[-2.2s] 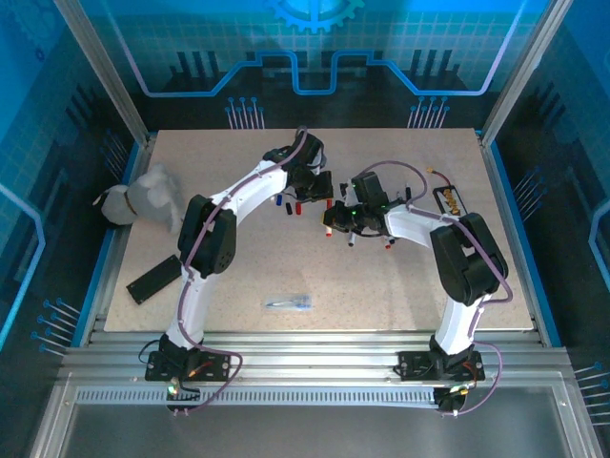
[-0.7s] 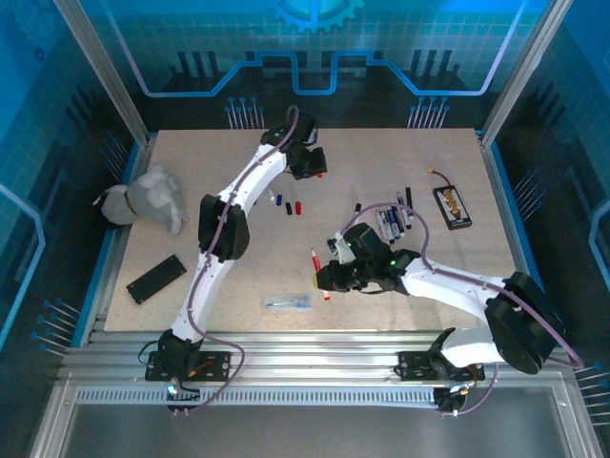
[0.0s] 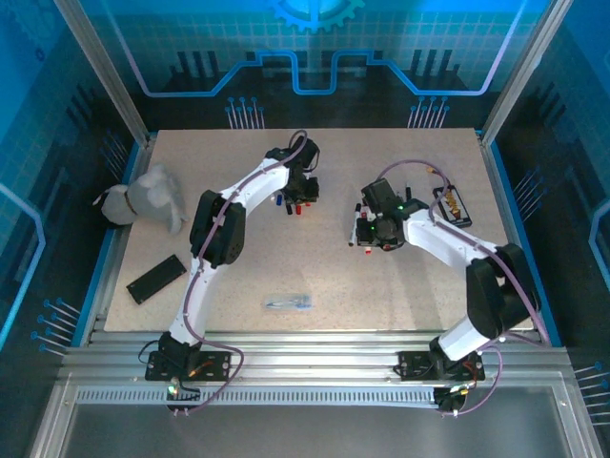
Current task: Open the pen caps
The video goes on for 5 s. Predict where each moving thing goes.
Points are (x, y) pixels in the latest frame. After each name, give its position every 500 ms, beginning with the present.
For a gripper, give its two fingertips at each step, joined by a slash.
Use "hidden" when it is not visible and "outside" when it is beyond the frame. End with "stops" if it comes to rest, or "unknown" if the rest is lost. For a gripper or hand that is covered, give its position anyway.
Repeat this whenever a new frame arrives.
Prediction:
white marker with black end: (355, 226) (355, 226) (355, 226) (355, 226) (355, 226) (355, 226) (355, 226) (355, 226) (348, 224) (324, 221) (324, 220)
robot's left gripper: (307, 202)/(309, 202) (301, 205)/(308, 204) (300, 204)/(309, 204) (312, 199)/(321, 199) (327, 197)/(340, 198) (342, 203)/(356, 205) (344, 207)/(358, 209) (348, 211)/(361, 213) (349, 210)/(349, 210) (322, 211)/(323, 211) (328, 212)/(329, 211)
robot's right gripper: (363, 238)/(366, 239) (368, 240)/(371, 240) (371, 240)/(376, 240) (375, 241)/(384, 240) (364, 229)/(377, 229) (357, 231)/(371, 233) (364, 225)/(378, 229) (368, 232)/(381, 236) (366, 230)/(378, 234) (351, 232)/(362, 237) (329, 223)/(339, 229)

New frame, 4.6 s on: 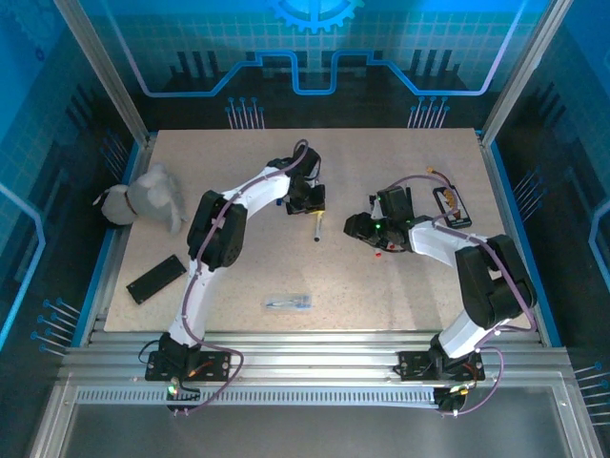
white marker with black end: (318, 220) (325, 220) (328, 220) (328, 223) (326, 225) (320, 241) (317, 271) (342, 241) (357, 240) (362, 241) (366, 240)
black pen cap: hidden hidden hidden hidden hidden hidden (318, 170) (303, 203) (291, 227) (283, 233) (284, 231)
robot's left gripper: (320, 211)/(320, 211) (329, 211)/(329, 210) (329, 206)/(329, 206) (325, 206)/(334, 204) (327, 206)/(331, 205) (325, 202)/(329, 201) (312, 167)/(315, 166) (307, 198)/(311, 197) (288, 227)/(292, 227) (281, 230)/(284, 230) (278, 221)/(287, 221)
robot's right gripper: (346, 229)/(357, 234) (326, 222)/(336, 228) (323, 225)/(324, 225) (324, 228)/(325, 229) (321, 230)/(323, 231) (318, 230)/(320, 231) (316, 279)/(318, 279) (345, 245)/(348, 245) (355, 243)/(357, 242) (362, 246)/(365, 245) (365, 247)/(373, 246)

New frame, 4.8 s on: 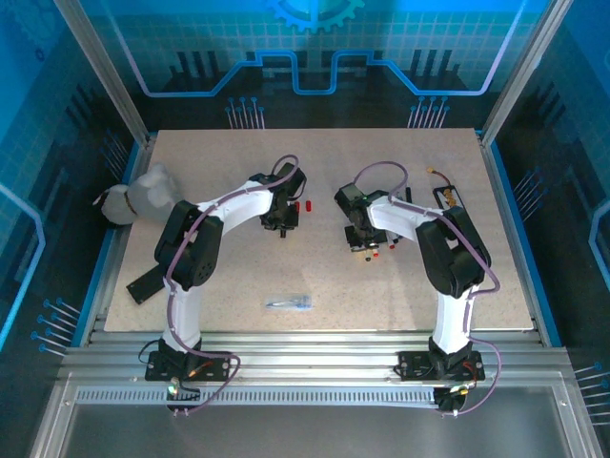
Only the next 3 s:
robot's left gripper: (279, 226)/(286, 226) (276, 220)/(286, 220) (266, 207)/(280, 206) (225, 207)/(259, 202) (206, 205)/(241, 201) (175, 224)/(209, 217) (188, 220)/(221, 216)
robot's right gripper: (364, 246)/(368, 246) (366, 247)/(379, 244) (366, 228)/(386, 227) (370, 230)/(405, 231) (380, 224)/(415, 222) (388, 217)/(422, 214) (403, 213)/(437, 212)

